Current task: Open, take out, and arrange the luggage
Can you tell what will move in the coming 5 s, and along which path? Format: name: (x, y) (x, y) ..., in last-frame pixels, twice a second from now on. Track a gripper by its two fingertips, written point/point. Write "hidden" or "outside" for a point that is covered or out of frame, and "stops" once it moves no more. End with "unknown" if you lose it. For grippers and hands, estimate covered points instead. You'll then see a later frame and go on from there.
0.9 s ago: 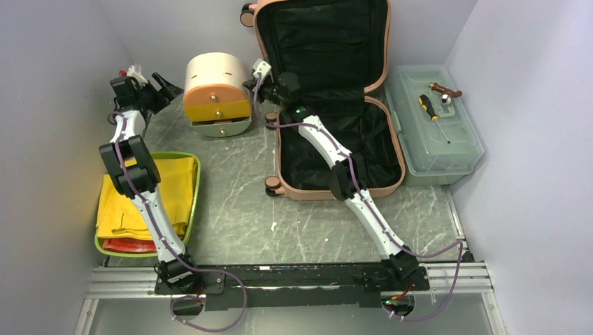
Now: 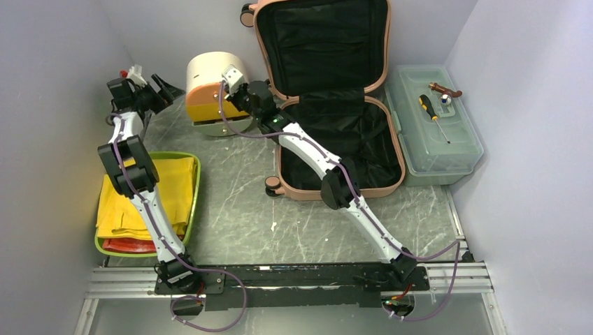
cream drawer box with orange, yellow and green drawers: (220, 93) (223, 91) (223, 91) (223, 91) (206, 99) (205, 100) (205, 100) (221, 105) (220, 107) (211, 109) (202, 110)
robot's left gripper: (174, 101)/(185, 92) (181, 114)/(192, 103) (174, 101)/(185, 91) (171, 98)/(183, 88) (154, 90)/(168, 80) (164, 88)/(174, 79) (177, 83)/(182, 76) (193, 94)/(196, 85) (176, 101)/(184, 91) (157, 111)/(167, 99) (142, 106)/(153, 94)
robot's right gripper: (230, 90)/(230, 90) (265, 64)/(265, 64) (252, 79)/(252, 78) (250, 82)/(250, 82) (229, 107)/(229, 107) (239, 90)/(239, 90) (253, 88)/(253, 88) (256, 85)/(256, 85) (253, 100)/(254, 100) (240, 121)/(240, 121) (249, 135)/(249, 135)

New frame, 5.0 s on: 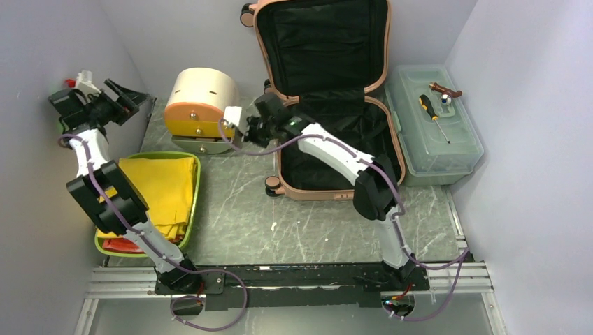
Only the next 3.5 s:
robot's left gripper: (139, 107)/(149, 95) (129, 114)/(152, 110) (139, 132)/(161, 129) (141, 137)/(164, 133) (142, 137)/(165, 134) (142, 138)/(165, 135) (153, 143)/(176, 149) (190, 180)/(212, 198)
robot's right gripper: (246, 141)/(246, 141) (225, 162)/(225, 162) (220, 149)/(220, 148) (214, 148)/(214, 148) (210, 140)/(210, 140) (216, 154)/(217, 151) (282, 172)/(290, 140) (376, 200)/(404, 177)

